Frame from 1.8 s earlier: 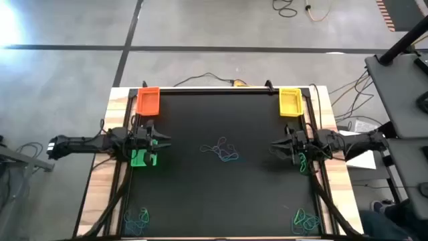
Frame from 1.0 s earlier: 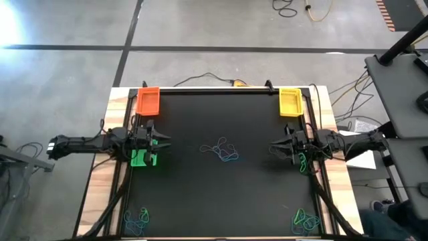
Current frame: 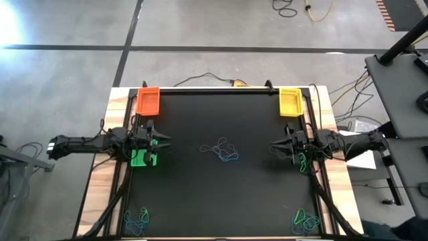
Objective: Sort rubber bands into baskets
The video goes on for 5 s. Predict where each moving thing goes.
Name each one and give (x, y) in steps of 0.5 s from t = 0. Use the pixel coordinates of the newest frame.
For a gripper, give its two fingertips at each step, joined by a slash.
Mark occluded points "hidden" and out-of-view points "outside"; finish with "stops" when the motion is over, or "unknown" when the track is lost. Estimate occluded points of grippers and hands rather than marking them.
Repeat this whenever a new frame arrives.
right gripper: (270, 143)/(271, 148) (270, 143)/(271, 148) (270, 143)/(271, 148) (270, 143)/(271, 148) (270, 143)/(271, 148) (270, 143)/(271, 148) (270, 143)/(271, 148) (270, 141)/(271, 146) (266, 142)/(267, 147) (255, 146)/(256, 152) (245, 150)/(245, 157)

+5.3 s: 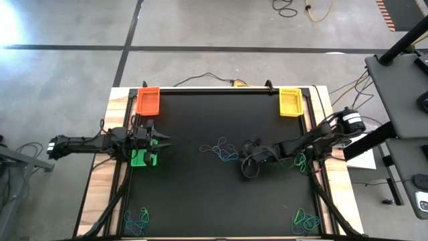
blue rubber band: (226, 153) (226, 153) (227, 152) (228, 149) (230, 141) (231, 133) (233, 130) (234, 131) (235, 132) (237, 126) (239, 118)
grey rubber band: (229, 151) (229, 151) (229, 150) (231, 149) (234, 150) (237, 150) stops
right gripper: (239, 152)/(239, 159) (238, 153)/(238, 158) (238, 154)/(238, 156) (239, 150)/(239, 152) (239, 140)/(239, 142) (239, 129)/(239, 131) (239, 127)/(239, 129) (238, 130)/(239, 131) (237, 133)/(238, 134) (238, 126)/(240, 127) (240, 116)/(241, 118)

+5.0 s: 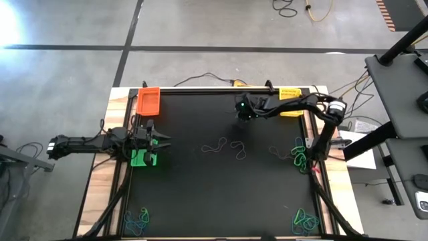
blue rubber band: (239, 118) (235, 121) (233, 124) (231, 128) (233, 127) (240, 119) (258, 109) (280, 100) (287, 101) stops
right gripper: (240, 116)/(241, 118) (239, 118)/(240, 119) (238, 122)/(239, 124) (237, 129)/(239, 130) (238, 127)/(240, 129) (244, 118)/(246, 119) (260, 106)/(261, 108) (280, 96)/(281, 98) (286, 98)/(288, 99) (286, 99)/(291, 102) (285, 98)/(292, 102)

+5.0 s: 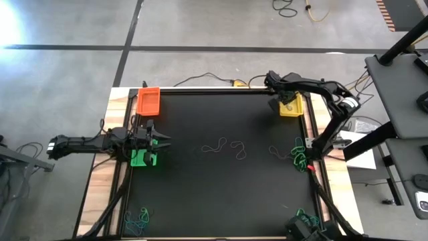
right gripper: (285, 98)/(292, 102) (284, 100)/(290, 104) (280, 124)/(286, 129) (283, 144)/(287, 149) (290, 140)/(294, 144) (293, 138)/(298, 143) (294, 139)/(298, 142) (294, 139)/(297, 142) (294, 140)/(296, 142) stops

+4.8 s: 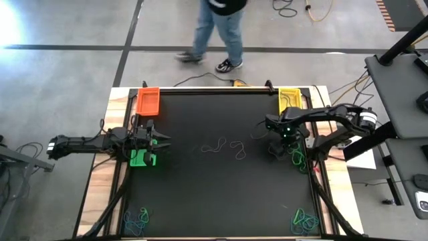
blue rubber band: (296, 146) (295, 145) (295, 145) (286, 143) (286, 141) (285, 142) (285, 142) (285, 143) (281, 139) (273, 133) (272, 118)
green rubber bands: (298, 157) (296, 156) (296, 155) (293, 152) (292, 151) (292, 151) (292, 151) (292, 151) (291, 149) (287, 148) (286, 147)
right gripper: (294, 139)/(295, 141) (292, 138)/(293, 139) (291, 137)/(292, 139) (279, 136)/(280, 137) (269, 125)/(274, 128) (275, 132)/(280, 135) (278, 136)/(283, 139) (280, 138)/(282, 140) (274, 134)/(275, 135) (266, 126)/(267, 127) (267, 112)/(269, 113)

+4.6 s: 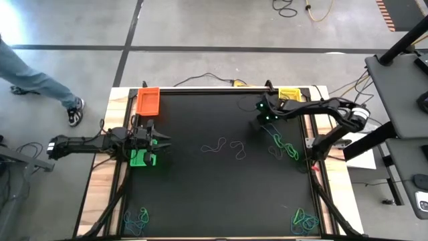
blue rubber band: (271, 132) (273, 115) (274, 98) (288, 100) (287, 103) (287, 104) (287, 105) (287, 105) hidden (287, 105) (287, 105)
right gripper: (264, 124)/(265, 125) (268, 109)/(270, 110) (272, 94)/(274, 96) (288, 95)/(289, 96) (288, 100)/(289, 101) (287, 101)/(290, 103) (284, 100)/(290, 103) (284, 98)/(290, 102) (273, 96)/(277, 100) (254, 133)/(257, 138) (254, 148)/(255, 155)

